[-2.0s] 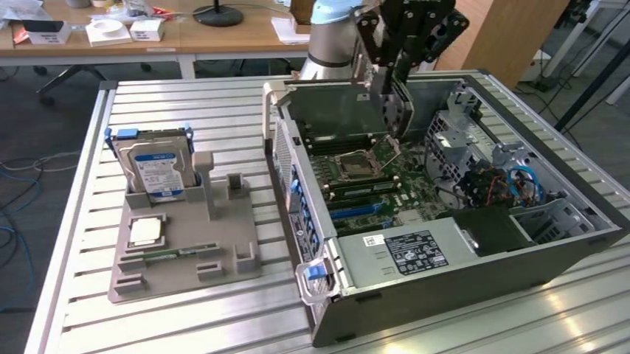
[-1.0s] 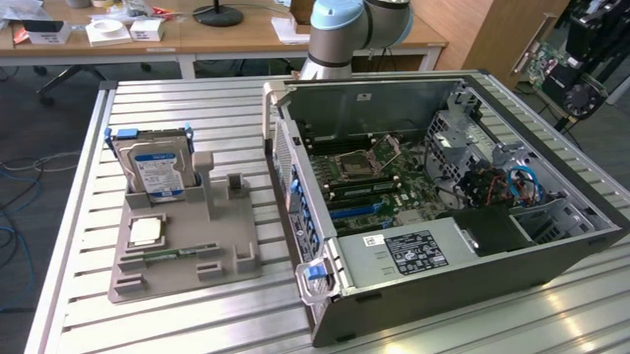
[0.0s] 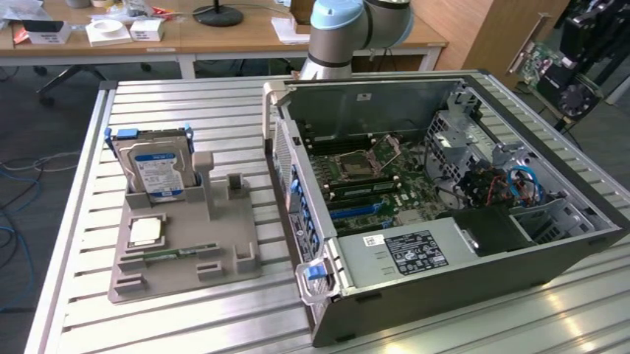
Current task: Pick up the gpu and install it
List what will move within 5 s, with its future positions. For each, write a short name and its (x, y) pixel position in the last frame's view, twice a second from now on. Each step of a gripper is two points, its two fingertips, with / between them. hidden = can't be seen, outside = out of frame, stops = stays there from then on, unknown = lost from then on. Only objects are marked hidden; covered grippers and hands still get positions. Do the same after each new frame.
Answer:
graphics card: (555, 79) (548, 79) (535, 80) (522, 81) (511, 82) (499, 84) (487, 84) (474, 85) (462, 86) (450, 87) (440, 88)
gripper: (571, 78)/(563, 78) (565, 78)/(557, 79) (549, 79)/(540, 80) (537, 80)/(528, 81) (525, 81)/(516, 82) (513, 82)/(503, 83) (500, 83)/(490, 84) (487, 84)/(477, 85) (473, 85)/(463, 86) (460, 86)/(449, 87) (451, 87)/(440, 88)

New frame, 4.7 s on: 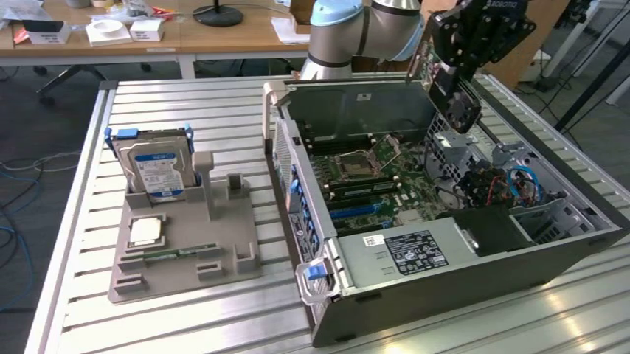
graphics card: (445, 88) (437, 89) (432, 90) (429, 90) stops
gripper: (456, 87)/(445, 87) (446, 88)/(436, 88) (439, 88)/(428, 89) stops

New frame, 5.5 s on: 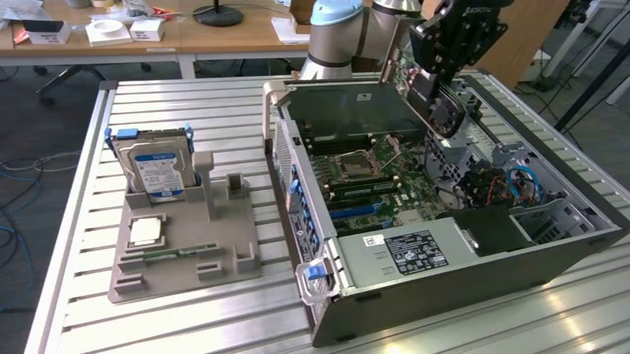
graphics card: (424, 93) (422, 93) (420, 93) (418, 92) (416, 92) (414, 92) (412, 92) stops

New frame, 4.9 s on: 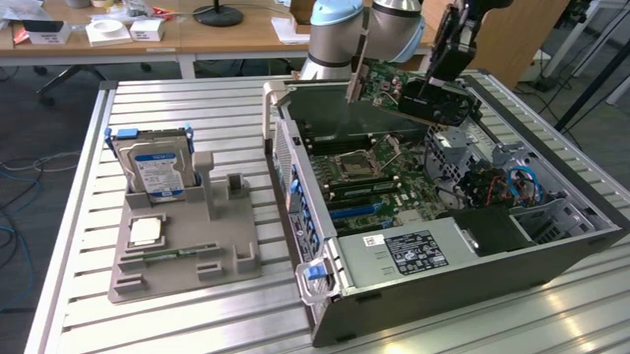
graphics card: (408, 93) (408, 94) (407, 95) (406, 97) (406, 98) (406, 99) (407, 101) (406, 104) (405, 107) (403, 110) (401, 114)
gripper: (426, 91)/(426, 97) (425, 91)/(426, 98) (425, 91)/(427, 98) (424, 92)/(427, 99) (423, 93)/(427, 100) (422, 93)/(428, 101) (422, 94)/(428, 101) (422, 94)/(428, 102) (421, 97)/(427, 104) (419, 102)/(425, 109) (417, 106)/(423, 114)

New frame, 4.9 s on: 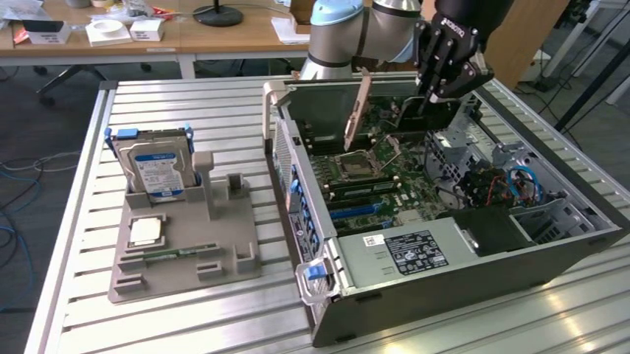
graphics card: (402, 113) (400, 118) (397, 124) (395, 128) (392, 133) (389, 137) (388, 137) (388, 137) (386, 139) (385, 143) (384, 147)
gripper: (417, 105)/(423, 113) (415, 111)/(421, 118) (413, 116)/(419, 123) (410, 121)/(416, 128) (407, 125)/(412, 133) (405, 128)/(410, 135) (405, 128)/(410, 135) (403, 127)/(408, 135) (403, 129)/(408, 136) (402, 133)/(407, 140) (401, 137)/(406, 145)

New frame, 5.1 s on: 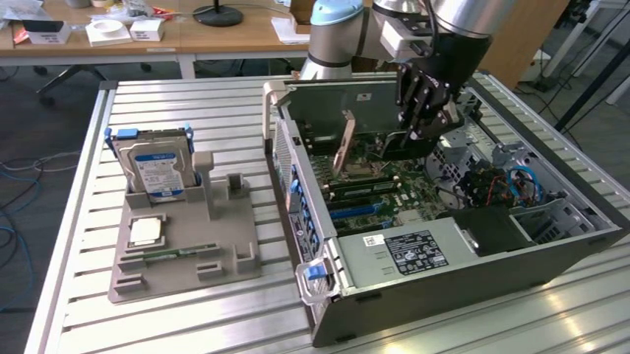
graphics card: (384, 148) (383, 152) (382, 155) (380, 158) (379, 163) (378, 168) (377, 172) (376, 175) (375, 177) (374, 180) (373, 183)
gripper: (401, 138)/(406, 146) (399, 143)/(404, 151) (399, 144)/(404, 151) (398, 148)/(402, 156) (396, 153)/(401, 161) (395, 158)/(400, 166) (394, 163)/(398, 170) (392, 167)/(397, 174) (392, 168)/(396, 175) (391, 170)/(395, 178) (389, 174)/(393, 181)

